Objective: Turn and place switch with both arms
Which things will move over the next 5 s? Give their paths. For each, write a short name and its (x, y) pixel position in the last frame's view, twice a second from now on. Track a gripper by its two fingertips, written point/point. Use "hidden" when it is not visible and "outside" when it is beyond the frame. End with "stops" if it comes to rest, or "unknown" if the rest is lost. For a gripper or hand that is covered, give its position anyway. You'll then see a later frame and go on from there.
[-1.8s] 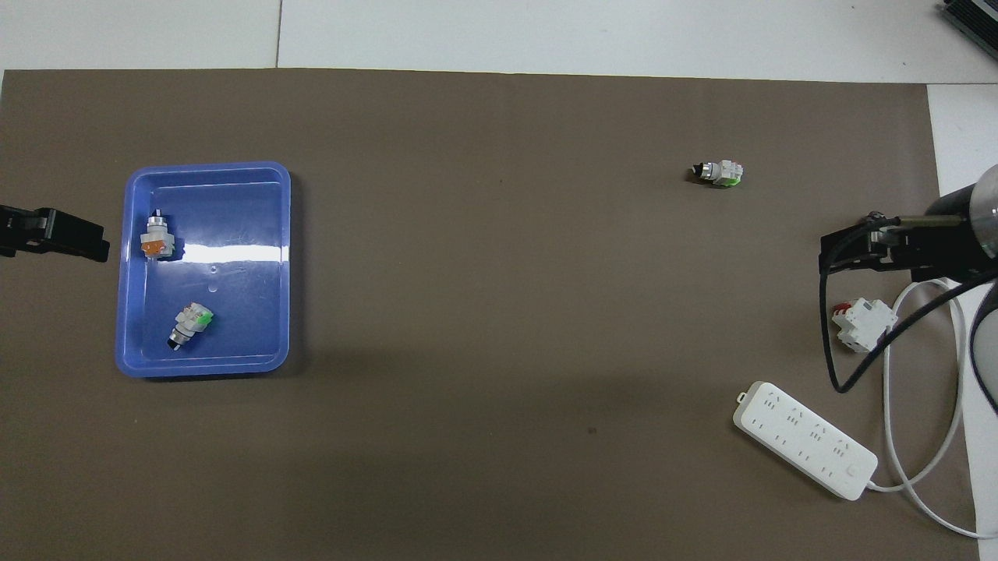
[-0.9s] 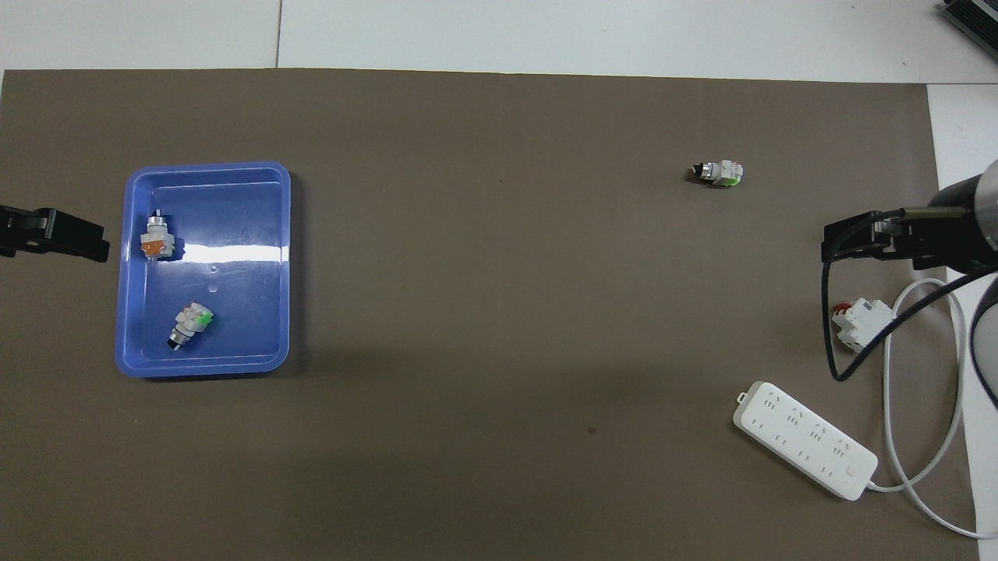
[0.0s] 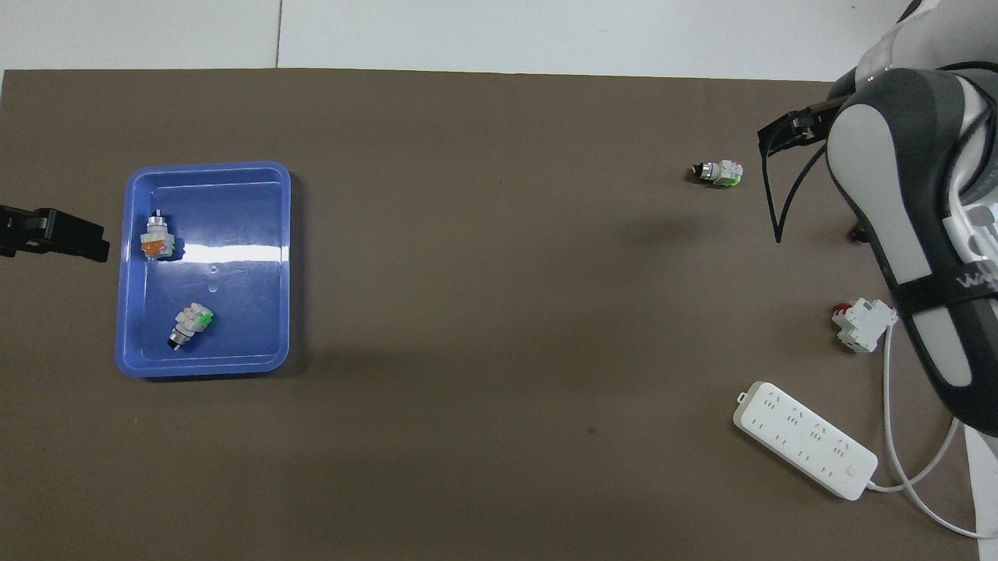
white and green rotary switch with black knob: (717, 173) (717, 173) (717, 173) (717, 173) (717, 174) (720, 167) (712, 179) (662, 223) (605, 266) (555, 281) (519, 279)
robot's right gripper: (809, 124)/(751, 145) (765, 124)/(728, 164) (736, 118)/(725, 170) (721, 146)/(720, 196) (726, 162)/(726, 201) (722, 163)/(721, 181) (718, 169)/(716, 189) (679, 220)/(681, 243) (603, 258)/(607, 284) (544, 268)/(548, 297) (512, 262)/(513, 291)

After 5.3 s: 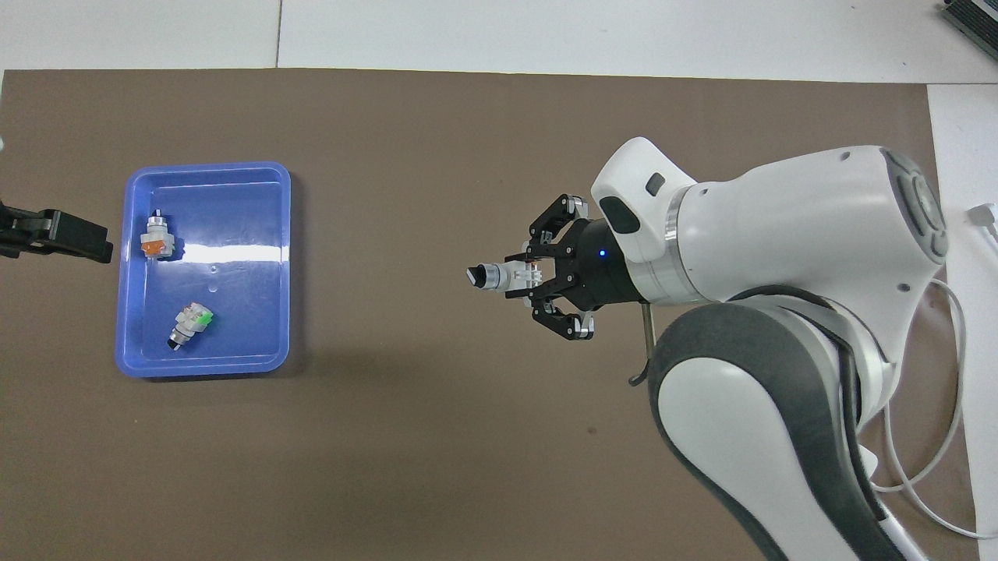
robot's left gripper: (100, 252)/(13, 247) (150, 261)/(66, 254) (343, 274)/(276, 295) (427, 259)/(398, 290) (482, 269)/(466, 291) (486, 267)/(472, 286) (487, 270)/(480, 280) (485, 271)/(481, 276) (485, 272)/(480, 275) (484, 275)/(478, 275) (482, 285)/(476, 282)

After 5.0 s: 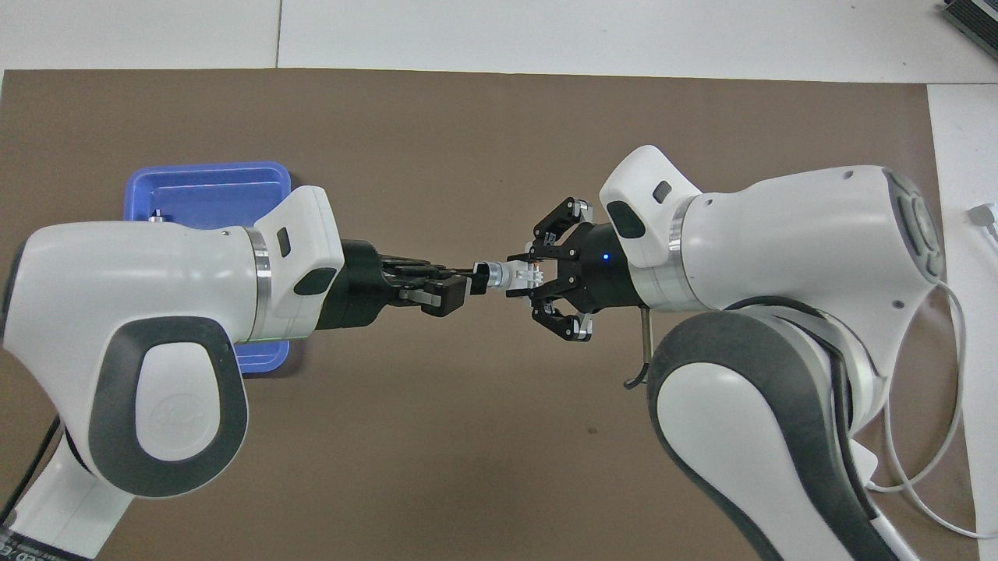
white and green rotary switch with black knob: (507, 276) (507, 283) (507, 284) (504, 287) (428, 270) (303, 265) (224, 291) (254, 312) stops
robot's left gripper: (482, 286)/(476, 282) (482, 288)/(476, 283) (482, 288)/(476, 283) (482, 294)/(476, 289) (367, 254)/(362, 252) (221, 270)/(214, 269) (181, 300)/(173, 299) (170, 289)/(129, 284) (129, 275)/(51, 265) (118, 273)/(36, 263) (116, 270)/(29, 264)
robot's right gripper: (513, 269)/(512, 296) (513, 270)/(513, 297) (513, 270)/(513, 298) (526, 233)/(522, 313) (592, 201)/(579, 278) (687, 191)/(663, 263) (772, 161)/(721, 221) (817, 175)/(743, 199) (880, 198)/(799, 205) (903, 244)/(818, 245) (903, 271)/(820, 269)

